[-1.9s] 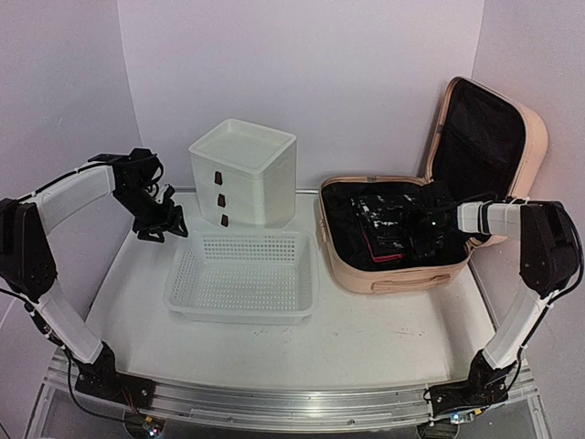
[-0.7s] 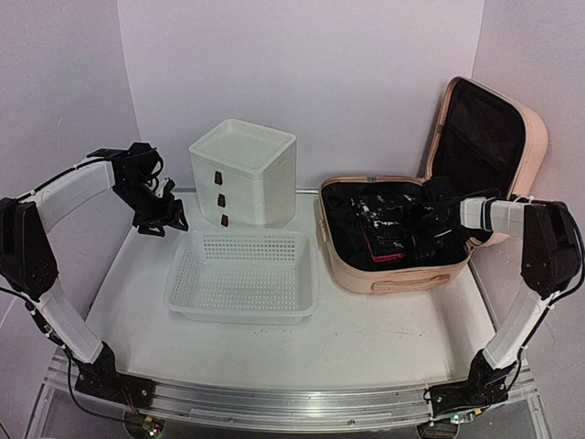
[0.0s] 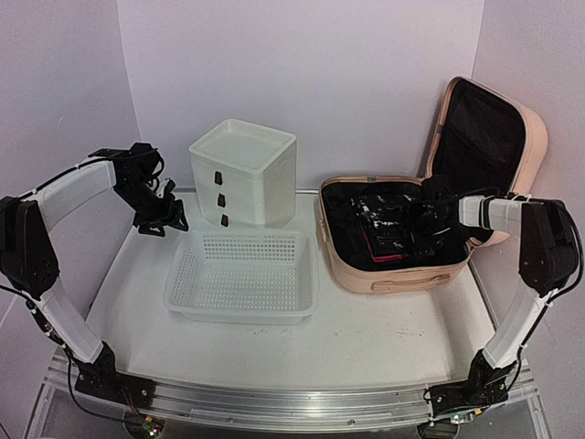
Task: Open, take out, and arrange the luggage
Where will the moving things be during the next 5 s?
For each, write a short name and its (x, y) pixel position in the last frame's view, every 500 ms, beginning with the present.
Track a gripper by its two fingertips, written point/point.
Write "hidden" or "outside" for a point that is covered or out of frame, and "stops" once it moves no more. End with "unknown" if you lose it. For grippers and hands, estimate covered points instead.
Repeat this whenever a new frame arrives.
black and white patterned garment: (395, 225) (395, 223) (395, 223) (395, 223) (395, 223) (395, 223) (395, 222) (395, 218) (395, 215) (398, 208) (362, 190)
robot's right gripper: (399, 221)/(407, 251) (399, 223)/(405, 243) (398, 220)/(405, 244) (395, 217)/(401, 248) (392, 219)/(398, 248) (396, 229)/(399, 249) (398, 237)/(399, 239) (399, 231)/(399, 234) (401, 213)/(402, 216) (409, 193)/(410, 196) (400, 171)/(402, 174)

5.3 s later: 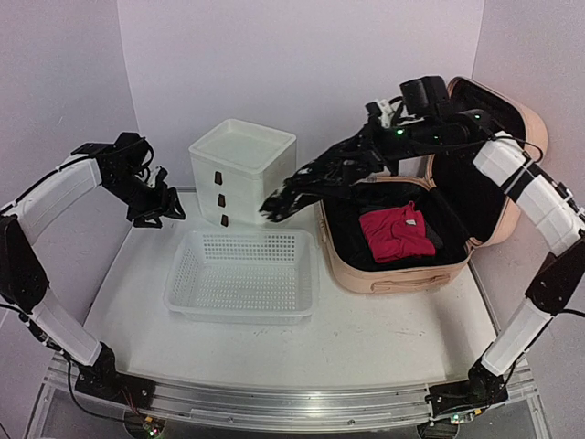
black and white patterned garment: (322, 178) (229, 219) (205, 233) (234, 288) (237, 283) (234, 282) (235, 281) (231, 283) (226, 279) stops
white perforated basket: (242, 275) (242, 275) (242, 275) (234, 277) (231, 277) (227, 277) (228, 277) (226, 276) stops
robot's left gripper: (162, 225)/(184, 218) (150, 217)/(172, 204) (147, 215)/(169, 202) (151, 225)/(173, 212) (165, 262)/(186, 250) (171, 272)/(185, 265) (168, 273)/(186, 262) (164, 273)/(177, 264) (171, 284)/(181, 277) (180, 256)/(190, 249) (191, 293)/(195, 291)
robot's right gripper: (337, 156)/(340, 158) (237, 198)/(239, 199) (216, 204)/(218, 206) (268, 283)/(271, 283) (265, 277)/(267, 276) (270, 272)/(296, 259) (203, 293)/(212, 287) (201, 309)/(206, 306) (193, 296)/(203, 290) (211, 267)/(231, 257) (253, 299)/(261, 294)

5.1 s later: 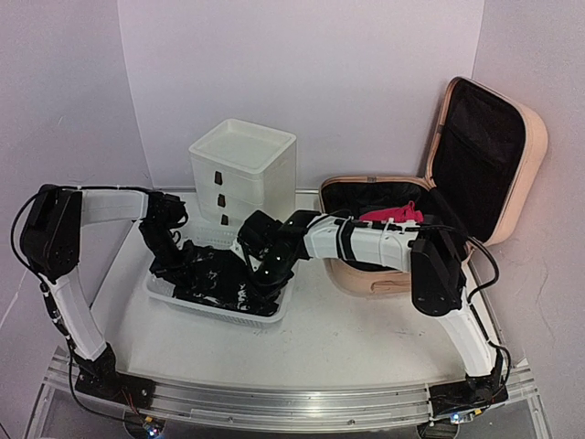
black and white patterned garment: (228, 280) (228, 280) (235, 278) (239, 276) (239, 274) (244, 273) (249, 273) (254, 273) stops
white perforated basket: (223, 273) (223, 273) (231, 272) (235, 271) (236, 269) (240, 268) (245, 268) (250, 270) stops
robot's left gripper: (186, 288)/(189, 288) (182, 264)/(198, 261) (200, 264)/(214, 259) (213, 284)/(217, 283) (199, 293)/(209, 290) (160, 233)/(185, 226) (174, 269)/(186, 265) (182, 283)/(192, 279) stops
robot's right gripper: (254, 298)/(262, 292) (244, 256)/(264, 242) (265, 273)/(276, 264) (270, 273)/(282, 262) (269, 274)/(284, 261) (279, 231)/(309, 213) (373, 206)/(408, 207) (404, 232)/(428, 247) (417, 239)/(437, 256) (430, 243)/(436, 248) (423, 250)/(437, 261)

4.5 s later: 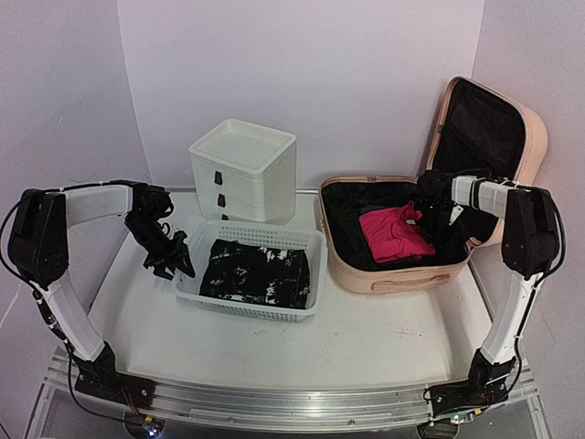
robot's right gripper: (430, 243)/(436, 248) (424, 250)/(436, 260) (439, 250)/(439, 250) (432, 245)/(449, 252) (400, 232)/(427, 232) (399, 241)/(412, 264) (403, 241)/(408, 263) (402, 235)/(407, 259) (402, 229)/(406, 254) stops

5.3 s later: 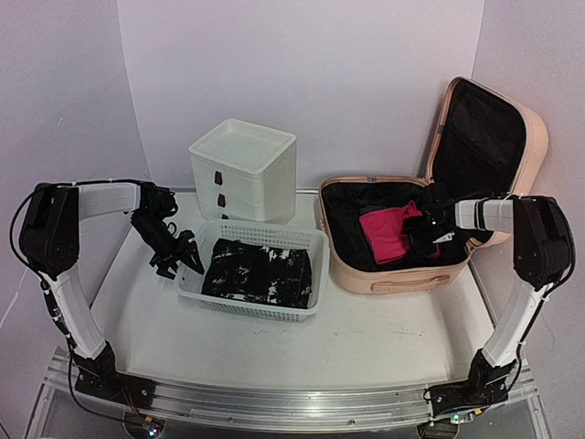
red folded shirt: (398, 233) (398, 232) (398, 232) (398, 231) (398, 230) (398, 230) (400, 229) (379, 218) (339, 200) (297, 219) (255, 253)
robot's left gripper: (185, 282)/(203, 274) (185, 282)/(203, 274) (185, 282)/(203, 273) (184, 282)/(202, 274) (184, 283)/(202, 274) (182, 283)/(201, 274) (180, 280)/(199, 272) (180, 275)/(201, 267) (177, 254)/(198, 245) (162, 228)/(183, 216) (162, 228)/(183, 216)
robot's right gripper: (404, 235)/(408, 255) (404, 225)/(408, 246) (403, 225)/(407, 248) (403, 223)/(406, 244) (404, 231)/(407, 250) (404, 240)/(405, 244) (412, 228)/(412, 229) (414, 200)/(414, 201) (368, 173)/(369, 174) (239, 183)/(240, 184) (273, 250)/(273, 251)

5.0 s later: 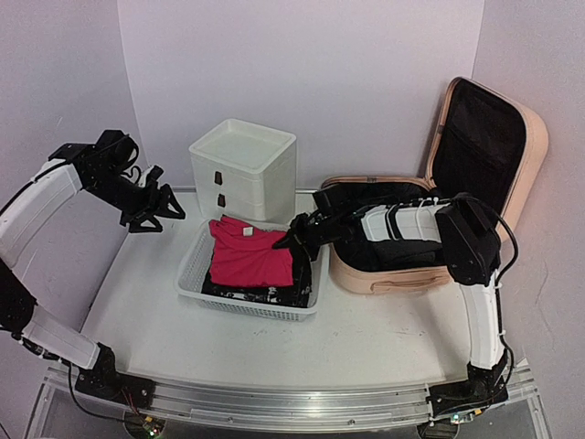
red folded shirt: (251, 255) (257, 255) (258, 256) (258, 256) (259, 257) (258, 259) (258, 266) stops
robot's left gripper: (162, 229)/(184, 217) (179, 237)/(199, 226) (207, 267)/(230, 258) (216, 278)/(237, 270) (225, 276)/(233, 273) (223, 270)/(224, 270) (216, 275)/(218, 274) (209, 257)/(225, 252) (225, 252)/(236, 251) (203, 209)/(224, 207) (170, 191)/(201, 185)
robot's right gripper: (275, 249)/(275, 250) (283, 248)/(283, 249) (281, 248)/(282, 248) (281, 248)/(282, 249) (282, 248)/(283, 249) (283, 250)/(283, 251) (285, 260)/(291, 264) (296, 240)/(319, 245) (285, 265)/(298, 265) (323, 205)/(357, 213) (399, 224)/(423, 247)

